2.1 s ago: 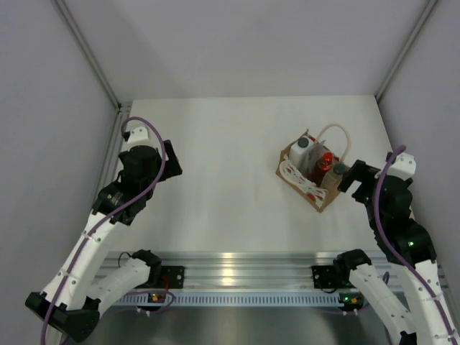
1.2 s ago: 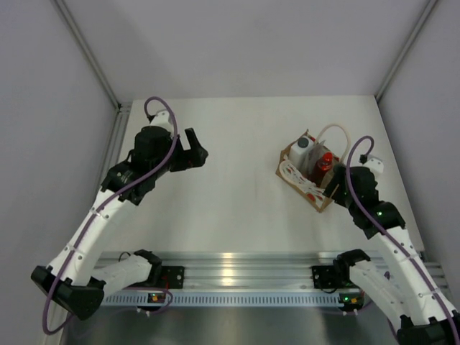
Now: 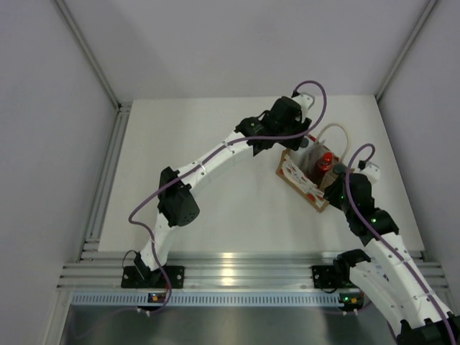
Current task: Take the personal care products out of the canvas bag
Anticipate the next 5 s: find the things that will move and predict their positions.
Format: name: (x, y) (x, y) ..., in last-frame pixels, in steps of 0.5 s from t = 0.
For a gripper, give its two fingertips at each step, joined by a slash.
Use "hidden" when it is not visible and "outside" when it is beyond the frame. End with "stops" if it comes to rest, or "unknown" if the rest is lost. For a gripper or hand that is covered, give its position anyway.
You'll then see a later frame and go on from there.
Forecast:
white bottle with dark cap: (300, 154) (300, 154) (300, 154) (300, 154) (300, 154) (300, 154) (300, 154) (298, 149) (293, 137) (245, 130) (208, 137)
robot's left gripper: (290, 135)/(301, 141) (293, 140)/(305, 146) (296, 142)/(308, 148) (299, 142)/(310, 149) (295, 144)/(308, 153) (296, 144)/(307, 151) (296, 143)/(307, 150) (295, 140)/(306, 146) (292, 120)/(305, 125) (233, 92)/(248, 92) (190, 139)/(203, 136)

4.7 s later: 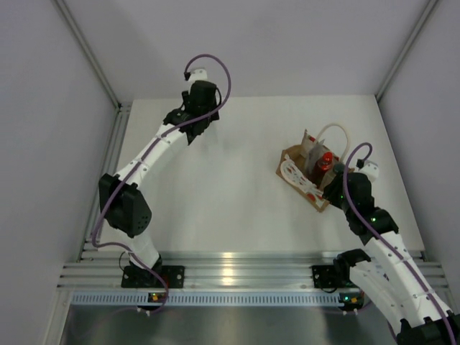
white bottle with dark cap: (209, 130) (206, 143) (207, 143) (207, 143) (207, 143) (207, 143) (207, 143) (207, 143) (207, 143) (207, 143) hidden
silver-white squeeze tube: (313, 157) (313, 157) (313, 157) (313, 157) (313, 157) (313, 157) (313, 157) (313, 157) (313, 156) (311, 145) (265, 121)
robot's left gripper: (198, 113)/(212, 111) (192, 137)/(204, 134) (194, 131)/(210, 129) (202, 119)/(227, 118) (290, 110)/(313, 122) (310, 141)/(326, 152) (305, 146)/(319, 154) (307, 151)/(317, 157) (309, 151)/(314, 153) (310, 133)/(316, 136) (261, 95)/(268, 96)

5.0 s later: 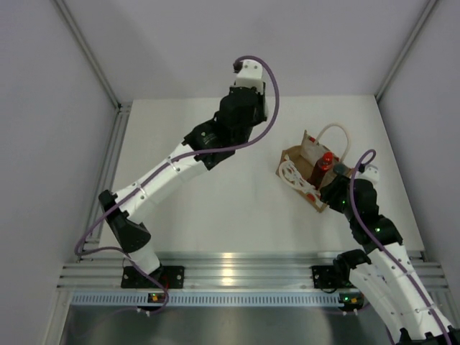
silver-white squeeze tube: (259, 119) (163, 136) (170, 144) (177, 151) stops
robot's left gripper: (253, 95)/(260, 96) (151, 132)/(156, 129) (166, 148)/(171, 146) (171, 148)/(176, 146) (167, 150)/(183, 142) (166, 141)/(187, 131) (243, 117)/(268, 121) (311, 146)/(331, 158) (312, 148)/(332, 160) (316, 152)/(334, 164) (316, 151)/(333, 162)

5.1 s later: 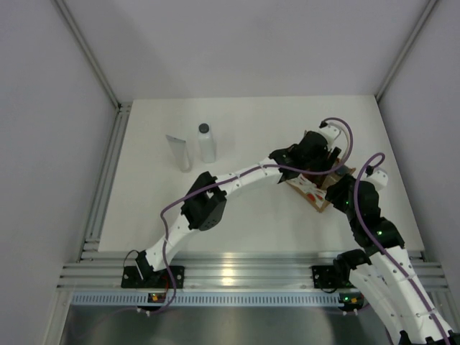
red bottle: (322, 168) (321, 168) (318, 165) (312, 150) (266, 136) (239, 148) (233, 152) stops
robot's left gripper: (316, 153)/(332, 164) (317, 157)/(329, 164) (313, 154)/(325, 161) (312, 130)/(326, 137) (258, 109)/(274, 112) (227, 132)/(240, 133) (227, 140)/(240, 140) (226, 136)/(248, 137) (233, 125)/(258, 126) (275, 117)/(300, 126) (320, 154)/(339, 169)

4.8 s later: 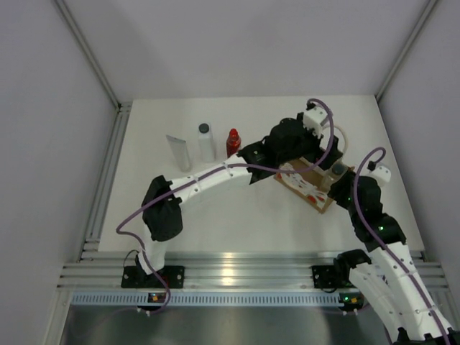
robot's left gripper: (320, 137)/(341, 153) (319, 158)/(337, 174) (322, 162)/(340, 177) (324, 163)/(342, 177) (323, 163)/(342, 177) (324, 158)/(344, 173) (323, 157)/(343, 172) (324, 158)/(343, 173) (325, 161)/(344, 175) stops
robot's right gripper: (334, 185)/(345, 191) (338, 185)/(349, 192) (349, 183)/(361, 190) (354, 182)/(366, 190) stops

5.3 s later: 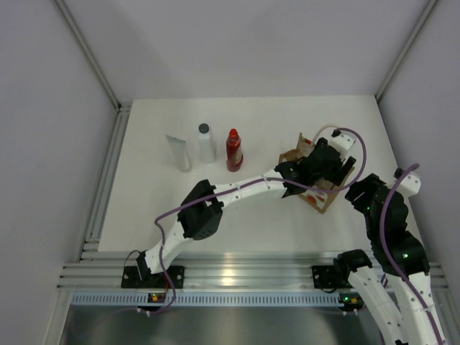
clear bottle with dark cap: (332, 178) (332, 178) (332, 178) (332, 178) (332, 178) (332, 178) (332, 178) (331, 178) (325, 172) (311, 149) (299, 130)
robot's left gripper: (329, 158)/(346, 170) (329, 158)/(345, 169) (329, 158)/(346, 169) (329, 160)/(346, 171) (330, 161)/(346, 171) (329, 163)/(344, 174) (331, 165)/(343, 173) (331, 165)/(342, 173) (323, 162)/(335, 170) (316, 148)/(329, 155) (286, 102)/(302, 106)

